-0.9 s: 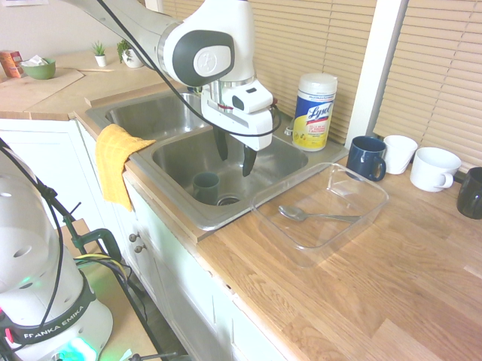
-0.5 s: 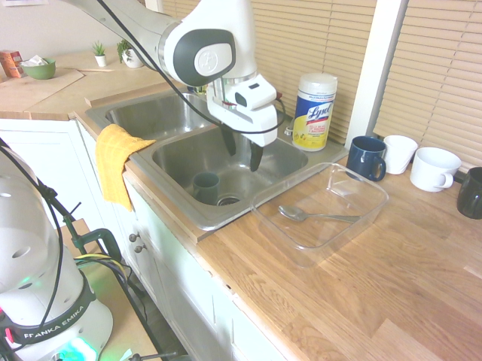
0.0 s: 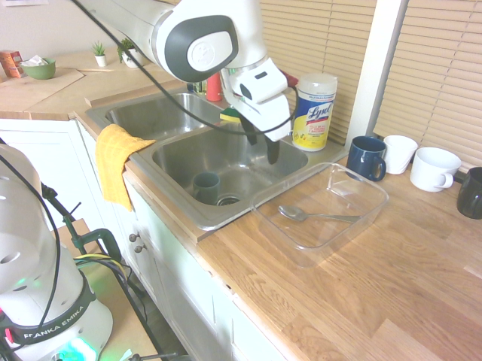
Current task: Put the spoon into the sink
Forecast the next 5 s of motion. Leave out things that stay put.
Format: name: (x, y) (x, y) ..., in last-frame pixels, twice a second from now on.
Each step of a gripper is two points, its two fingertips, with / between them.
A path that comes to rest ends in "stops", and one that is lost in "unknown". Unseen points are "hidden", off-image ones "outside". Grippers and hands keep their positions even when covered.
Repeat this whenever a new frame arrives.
metal spoon: (317, 215) (317, 215) (317, 215) (317, 215) (317, 215) (317, 215) (318, 214) (321, 216) (292, 176) (259, 131) (247, 159)
robot gripper: (253, 144)/(272, 164) (276, 158)/(290, 183) (297, 180)/(309, 209) (313, 197)/(326, 225) (315, 204)/(324, 221) (313, 211)/(319, 220) (316, 217)/(318, 219) (319, 218)/(321, 220) (293, 175)/(295, 178) (264, 129)/(267, 132) (251, 158)/(254, 160)

